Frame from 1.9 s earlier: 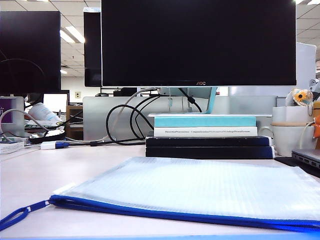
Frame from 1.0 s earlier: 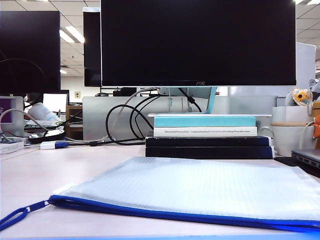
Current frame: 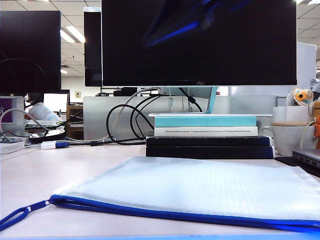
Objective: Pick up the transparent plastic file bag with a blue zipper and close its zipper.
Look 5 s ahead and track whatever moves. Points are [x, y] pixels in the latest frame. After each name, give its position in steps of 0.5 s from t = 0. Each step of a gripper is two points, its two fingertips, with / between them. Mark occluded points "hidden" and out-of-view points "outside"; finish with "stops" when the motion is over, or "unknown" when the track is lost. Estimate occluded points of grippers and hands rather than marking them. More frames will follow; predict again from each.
transparent file bag with blue zipper: [205, 190] [205, 190] [205, 190] [206, 189] [204, 167] [195, 101] [183, 78] [168, 74] [115, 95] [109, 86] [120, 78]
left gripper: [143, 43]/[146, 47] [69, 133]/[75, 136] [36, 181]/[43, 183] [27, 195]/[37, 195] [32, 188]/[44, 185] outside outside outside [74, 33]/[71, 37] [85, 6]/[82, 9] outside

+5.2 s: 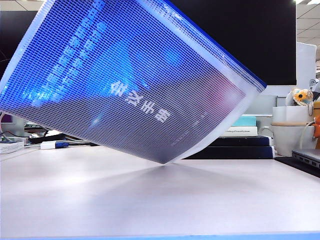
transparent file bag with blue zipper: [125, 75] [123, 77] [117, 90] [129, 98] [115, 90] [115, 91] [114, 89] [114, 89] [110, 93] [113, 109] [116, 109]
left gripper: outside outside [91, 1]/[89, 4] outside outside outside outside [113, 1]/[110, 3] outside outside outside
right gripper: outside outside outside outside outside outside outside outside [167, 21]/[174, 23] [161, 12]/[167, 15] outside

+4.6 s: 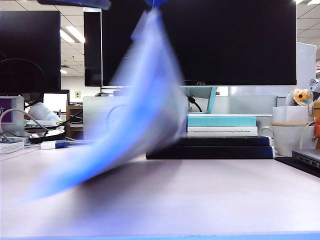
transparent file bag with blue zipper: [131, 118] [111, 106] [96, 99] [98, 103] [91, 95] [86, 93] [83, 90] [98, 101] [128, 126] [111, 118] [76, 96]
right gripper: [150, 5]/[155, 7] outside outside [122, 8]/[128, 11] outside outside outside [155, 39]/[160, 42] [174, 61]/[180, 65] [138, 29]/[143, 33] outside

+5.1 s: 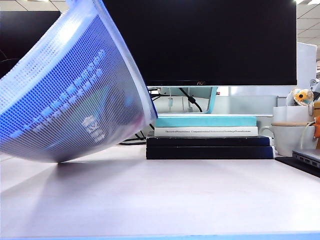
transparent file bag with blue zipper: [73, 94] [74, 89] [69, 83] [69, 76] [76, 81] [73, 83] [65, 84] [55, 85] [61, 81] [65, 80] [71, 78]
right gripper: outside outside outside outside [129, 10]/[134, 13] [128, 18]/[133, 22] [123, 30]/[128, 34] [109, 34]/[114, 38] [114, 17]/[126, 29] outside outside

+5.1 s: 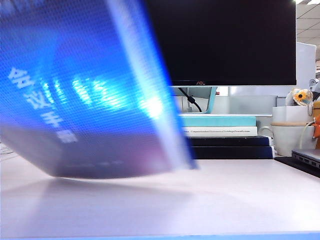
transparent file bag with blue zipper: [73, 77] [99, 75] [114, 75] [113, 75] [97, 68] [80, 65] [83, 74] [76, 97] [75, 184] stops
left gripper: outside outside outside outside outside outside outside [66, 4]/[61, 7] [57, 83]/[29, 80] outside outside
right gripper: outside outside outside outside outside [242, 54]/[247, 58] [233, 31]/[240, 42] [229, 8]/[238, 25] [237, 7]/[246, 23] outside outside

